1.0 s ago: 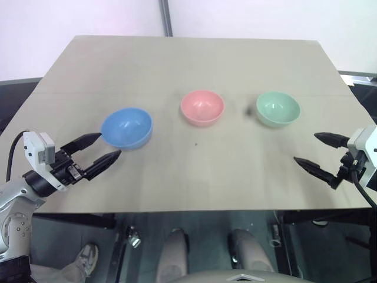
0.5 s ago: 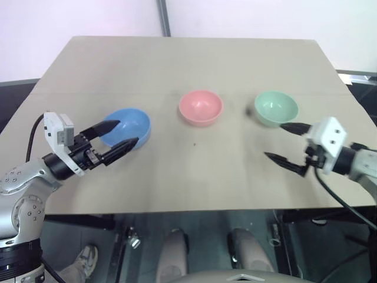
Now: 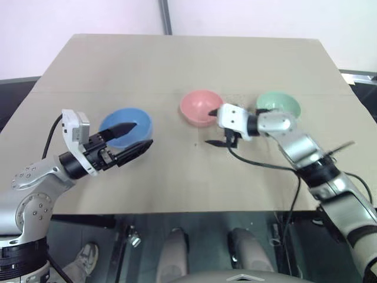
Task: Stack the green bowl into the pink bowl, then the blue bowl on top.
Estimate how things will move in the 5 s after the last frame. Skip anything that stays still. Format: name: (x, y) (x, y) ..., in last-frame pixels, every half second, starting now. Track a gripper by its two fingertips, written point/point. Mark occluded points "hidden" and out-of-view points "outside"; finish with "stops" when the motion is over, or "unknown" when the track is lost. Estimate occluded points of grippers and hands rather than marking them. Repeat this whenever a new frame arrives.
pink bowl: (202, 108) (205, 103) (205, 105) (214, 123) (222, 140) (222, 140) (222, 140) (222, 140) (222, 140) (225, 138) (225, 138)
green bowl: (277, 109) (277, 109) (277, 109) (277, 109) (277, 109) (282, 105) (281, 104) (262, 93) (216, 141) (227, 136) (227, 136)
left gripper: (137, 124)/(153, 140) (140, 127)/(157, 145) (146, 130)/(162, 148) (154, 132)/(167, 153) (161, 134)/(173, 159) (163, 137)/(171, 165) (163, 138)/(170, 167) (160, 137)/(169, 165) (144, 130)/(158, 153) (108, 130)/(132, 146) (118, 130)/(128, 146)
right gripper: (208, 114)/(204, 141) (204, 117)/(201, 129) (210, 115)/(207, 123) (238, 108)/(232, 119) (266, 100)/(257, 115) (267, 104)/(258, 117) (272, 109)/(262, 119) (261, 105)/(248, 113) (211, 127)/(207, 152) (224, 116)/(220, 145) (233, 124)/(230, 155)

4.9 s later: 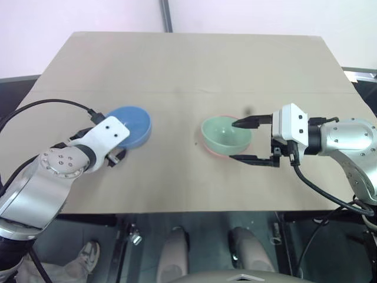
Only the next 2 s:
blue bowl: (126, 128) (120, 116) (189, 99) (224, 100) (232, 131)
left gripper: (118, 130)/(127, 147) (121, 131)/(131, 139) (183, 127)/(185, 131) (206, 123)/(207, 128) (217, 117)/(207, 139)
right gripper: (232, 124)/(229, 156) (238, 123)/(234, 154) (244, 120)/(239, 150) (254, 119)/(245, 149) (263, 119)/(251, 148)

